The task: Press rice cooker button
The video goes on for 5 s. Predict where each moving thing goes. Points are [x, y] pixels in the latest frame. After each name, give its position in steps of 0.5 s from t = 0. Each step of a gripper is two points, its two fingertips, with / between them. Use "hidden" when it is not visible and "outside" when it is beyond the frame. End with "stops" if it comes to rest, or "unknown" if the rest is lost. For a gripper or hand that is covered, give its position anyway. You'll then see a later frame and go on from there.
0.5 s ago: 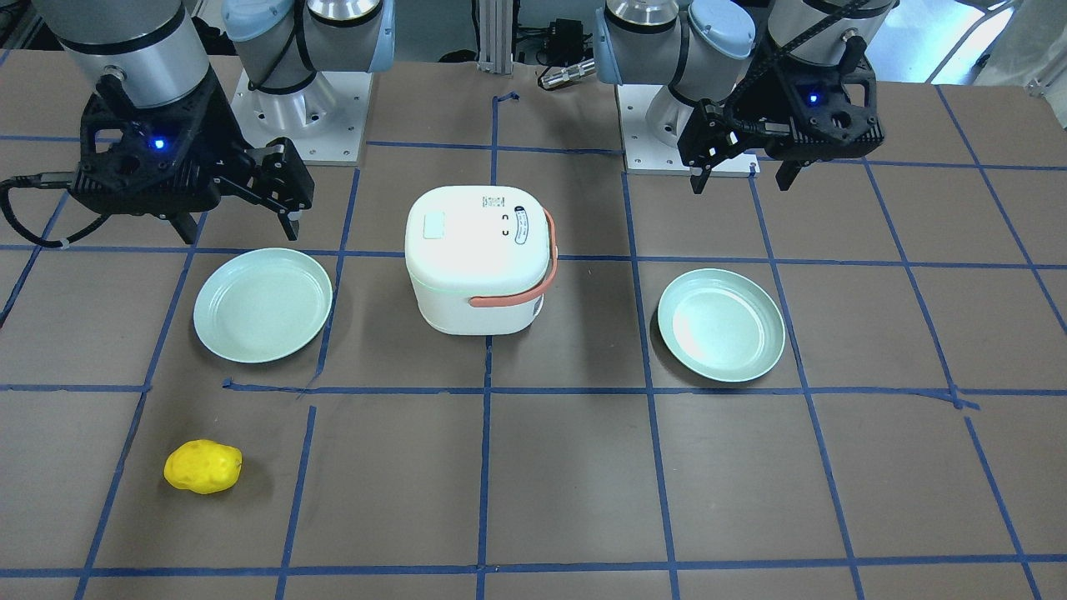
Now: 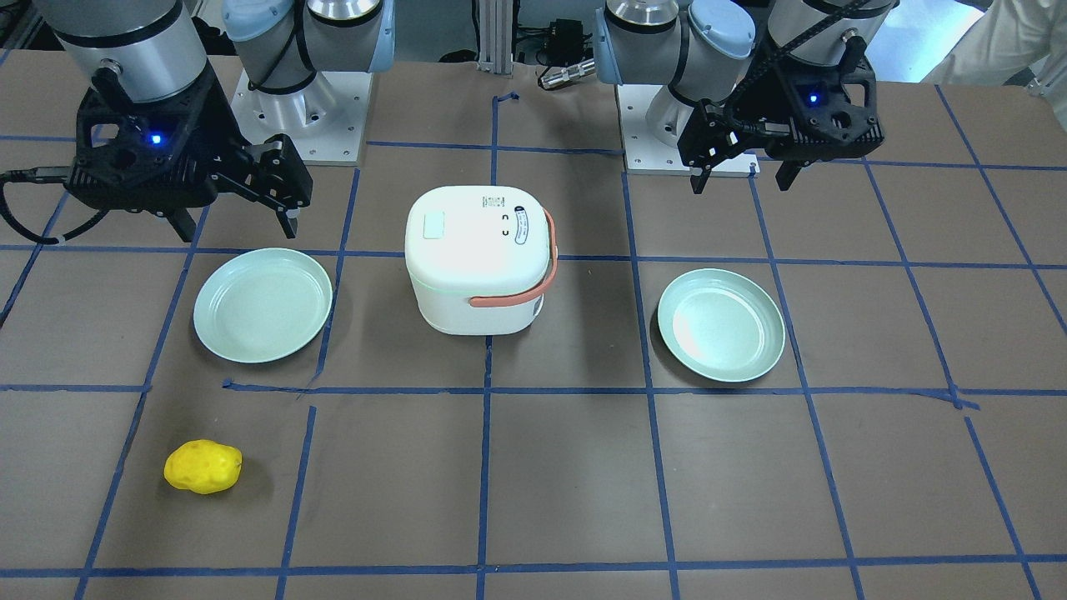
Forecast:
robot's right gripper: [289, 232]/[194, 234] [289, 230]/[195, 233] [289, 230]/[194, 232] [290, 229]/[195, 231] [293, 231]/[225, 234] [349, 220]/[339, 220] [398, 220]/[397, 220] [425, 232]/[424, 232] [428, 230]/[427, 230] [429, 229]/[428, 229] [417, 234]/[397, 235]

